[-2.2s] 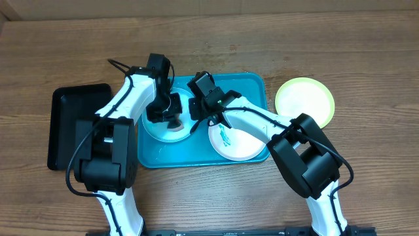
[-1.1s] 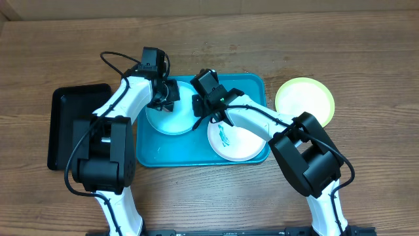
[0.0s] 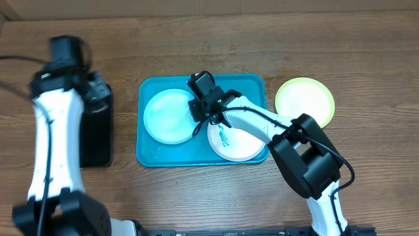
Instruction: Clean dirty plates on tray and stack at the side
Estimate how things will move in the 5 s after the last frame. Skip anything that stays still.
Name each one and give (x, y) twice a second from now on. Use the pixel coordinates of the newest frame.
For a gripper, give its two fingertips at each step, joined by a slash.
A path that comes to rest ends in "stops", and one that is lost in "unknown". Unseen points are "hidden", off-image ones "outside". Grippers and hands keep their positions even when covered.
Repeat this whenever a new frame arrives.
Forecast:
light blue plate: (171, 116) (181, 110) (192, 103) (212, 93) (277, 88) (306, 98) (306, 103) stops
white plate: (238, 132) (238, 132) (238, 132) (238, 132) (238, 132) (238, 132) (238, 132) (238, 132) (238, 132) (213, 129) (189, 125)
green and pink sponge: (98, 104) (90, 107) (83, 111) (77, 113) (78, 113) (78, 113) (78, 113) (78, 112) (78, 112) (97, 104) (116, 95)
robot's left gripper: (89, 99)/(89, 99) (69, 109)/(70, 108) (70, 109)/(71, 109) (72, 109)/(72, 109) (73, 109)/(73, 109) (73, 109)/(73, 109) (73, 109)/(73, 109) (73, 109)/(73, 109) (72, 108)/(72, 108) (76, 106)/(76, 106) (116, 95)/(117, 95)
robot's right gripper: (200, 106)/(200, 106) (180, 73)/(180, 73) (185, 73)/(185, 73) (236, 76)/(236, 75) (319, 91)/(319, 91) (343, 101)/(344, 102) (296, 95)/(314, 99) (247, 110)/(263, 103) (254, 125)/(265, 120) (247, 118)/(247, 118) (217, 119)/(217, 119)

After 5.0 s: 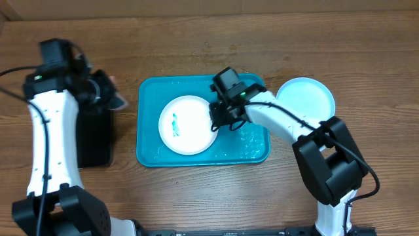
white plate: (189, 125) (190, 123) (190, 123) (188, 123) (188, 121) (189, 121) (189, 121) (189, 122) (189, 122) (192, 123) (200, 99)
green and pink sponge: (116, 95) (169, 105) (189, 123) (176, 124) (175, 118) (175, 120) (151, 119) (105, 103) (90, 132) stops
robot's left gripper: (116, 95)/(117, 95) (169, 103)/(169, 102) (191, 120)/(191, 120) (172, 121)/(173, 121) (172, 114)/(172, 114) (192, 122)/(192, 122) (154, 114)/(155, 114) (100, 100)/(100, 100) (85, 129)/(87, 127) (76, 121)/(83, 115) (81, 116)/(102, 91)
robot's right gripper: (217, 119)/(217, 119) (219, 118)/(219, 118) (219, 118)/(219, 118) (217, 119)/(217, 119) (218, 118)/(218, 118) (218, 118)/(219, 118) (218, 118)/(218, 118) (219, 117)/(219, 117) (219, 116)/(219, 116) (219, 116)/(219, 116) (231, 94)/(231, 94)

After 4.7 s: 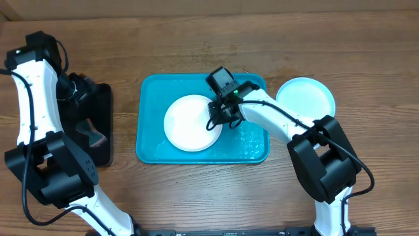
white plate: (193, 123) (204, 83) (208, 88) (213, 85) (219, 77) (289, 89) (308, 102) (307, 104) stops
robot's left gripper: (73, 119)/(96, 96) (81, 115)/(103, 90) stops
robot's right gripper: (222, 115)/(222, 115) (230, 77)/(230, 77) (213, 79)/(213, 78) (213, 78)/(213, 78) (250, 71)/(250, 71) (334, 90)/(334, 90) (345, 102)/(346, 102) (315, 94)/(339, 110) (246, 95)/(271, 93) (279, 123)/(313, 111) (311, 186)/(349, 165)

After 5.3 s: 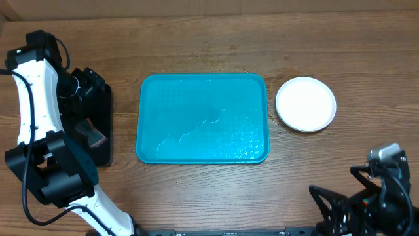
robot's left gripper: (81, 115)/(103, 90) (82, 115)/(103, 89) (82, 115)/(103, 89) (82, 115)/(103, 89) (82, 115)/(103, 89) (82, 115)/(103, 89) (82, 115)/(103, 89) (76, 109)/(98, 82) (52, 107)/(78, 74) (80, 123)/(118, 100) (89, 147)/(129, 137)
robot's right gripper: (311, 189)/(350, 170) (304, 157)/(341, 143) (288, 150)/(322, 134) (288, 139)/(322, 126) (294, 137)/(328, 130) stops

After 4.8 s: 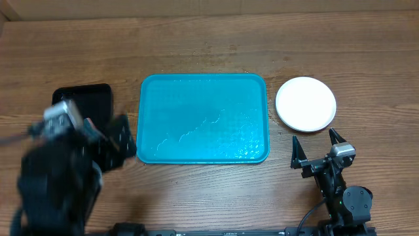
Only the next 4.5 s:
robot's left gripper: (84, 134)/(123, 118) (103, 141)/(142, 138) (110, 137)/(146, 134) (108, 135)/(143, 132) (113, 140)/(147, 138) stops

